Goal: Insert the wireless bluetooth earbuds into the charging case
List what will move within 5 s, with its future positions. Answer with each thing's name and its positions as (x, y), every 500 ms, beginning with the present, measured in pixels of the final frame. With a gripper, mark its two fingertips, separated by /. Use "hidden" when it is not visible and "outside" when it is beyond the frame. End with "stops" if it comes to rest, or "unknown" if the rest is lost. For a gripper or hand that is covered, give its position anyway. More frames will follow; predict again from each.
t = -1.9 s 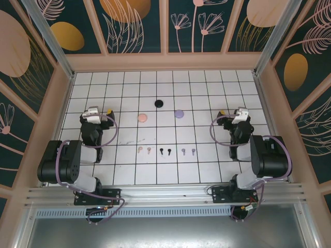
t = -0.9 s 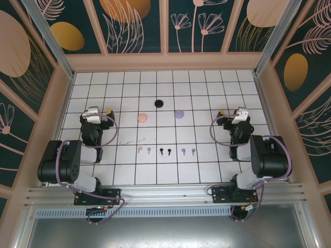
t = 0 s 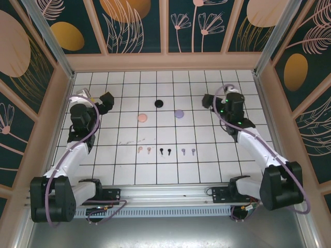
purple charging case: (179, 114) (179, 114) (179, 114) (179, 114) (179, 114) (179, 113) (182, 109) (185, 104) (187, 99) (186, 102) (183, 101)
robot's left gripper: (94, 99)/(108, 93) (110, 102)/(121, 97) (116, 105)/(127, 98) (118, 103)/(129, 96) (120, 106)/(131, 98) (121, 104)/(132, 96) (123, 105)/(134, 98) (133, 104)/(143, 97) (158, 105)/(168, 103) (171, 105)/(177, 104) (177, 104)/(182, 103)
robot's right gripper: (207, 96)/(223, 102) (177, 112)/(193, 114) (178, 108)/(194, 110) (174, 109)/(188, 112) (173, 110)/(187, 113) (175, 112)/(186, 114) (177, 113)/(185, 114) (177, 112)/(184, 113) (185, 95)/(192, 100) (185, 96)/(190, 102) (182, 96)/(186, 103)

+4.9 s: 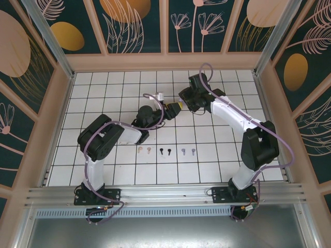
purple charging case: (184, 101) (183, 101) (182, 101) (182, 100) (182, 103) (183, 110) stops
robot's left gripper: (177, 103)/(182, 103) (179, 103)/(183, 102) (181, 101)/(183, 101) (182, 101)/(183, 101) (180, 104)/(182, 104) (182, 111)/(183, 112) stops
robot's right gripper: (182, 96)/(187, 103) (180, 97)/(185, 103) (180, 96)/(185, 102) (179, 93)/(186, 103) (201, 88)/(209, 98) (192, 109)/(202, 110) (187, 112)/(195, 112) (190, 109)/(197, 111) (190, 111)/(197, 111) (188, 111)/(194, 110) (188, 109)/(192, 109)

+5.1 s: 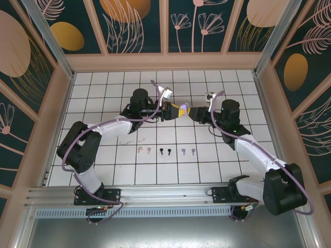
purple charging case: (184, 109) (185, 109) (185, 109) (186, 107) (188, 101) (189, 101) (187, 107) (183, 110) stops
robot's left gripper: (184, 111)/(184, 112) (184, 111)/(185, 112) (184, 112)/(185, 113) (185, 110)/(187, 113) (183, 106)/(188, 111) (176, 100)/(182, 107) (176, 102)/(180, 109) (177, 105)/(179, 111) (179, 106)/(181, 111) (179, 107)/(181, 111) (180, 109)/(181, 113)
robot's right gripper: (187, 109)/(191, 109) (187, 111)/(190, 110) (188, 111)/(188, 111) (189, 109)/(189, 109) (191, 102)/(191, 102) (194, 100)/(195, 100) (191, 107)/(191, 107) (187, 109)/(187, 109) stops

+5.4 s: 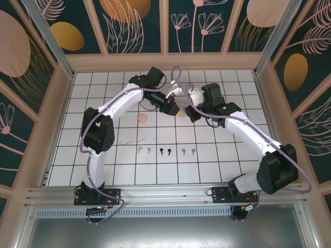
purple charging case: (182, 111) (180, 110) (171, 100) (157, 91) (150, 88) (151, 87) (152, 86) (154, 87) (156, 88) (158, 89) (160, 91)
robot's left gripper: (181, 111)/(182, 113) (181, 116)/(182, 117) (171, 96)/(172, 98) (155, 97)/(158, 100) (144, 81)/(147, 84) (150, 84)/(152, 86) (152, 87)/(155, 90) (155, 89)/(157, 92) (156, 90)/(158, 93) (158, 91)/(160, 94) (160, 93)/(162, 96)
robot's right gripper: (186, 110)/(186, 110) (185, 109)/(192, 106) (190, 124)/(199, 124) (190, 136)/(199, 138) (182, 144)/(190, 145) (179, 150)/(187, 150) (179, 149)/(186, 149) (180, 149)/(186, 149) stops

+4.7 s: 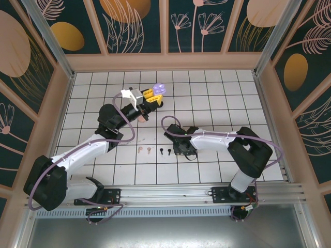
purple charging case: (159, 90) (160, 91) (163, 91) (170, 95) (171, 96) (171, 96) (171, 96) (171, 96) (171, 96) (168, 94) (166, 94)
robot's left gripper: (159, 92)/(161, 95) (160, 93)/(163, 97) (162, 92)/(164, 95) (170, 97)/(172, 101) (172, 98)/(173, 101) (171, 98)/(173, 101) (172, 98)/(173, 101) (172, 98)/(173, 102) (171, 96)/(173, 99) (168, 96)/(171, 99) (165, 96)/(167, 99)
robot's right gripper: (182, 150)/(185, 150) (183, 145)/(185, 146) (186, 106)/(188, 106) (179, 86)/(181, 85) (173, 91)/(175, 90) (172, 93)/(174, 92) (172, 94)/(174, 93) (170, 97)/(172, 96) (168, 92)/(180, 89) (198, 103)/(210, 106) (192, 142)/(201, 144)

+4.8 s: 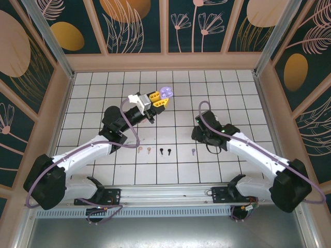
robot's right gripper: (196, 134)/(205, 136) (192, 148)/(200, 149) (191, 147)/(197, 148) (189, 147)/(195, 148) (190, 150)/(196, 151) (190, 150)/(196, 150) (191, 149)/(194, 150) (191, 146)/(193, 146) (189, 108)/(191, 108) (185, 82)/(187, 82) (174, 85)/(175, 84)

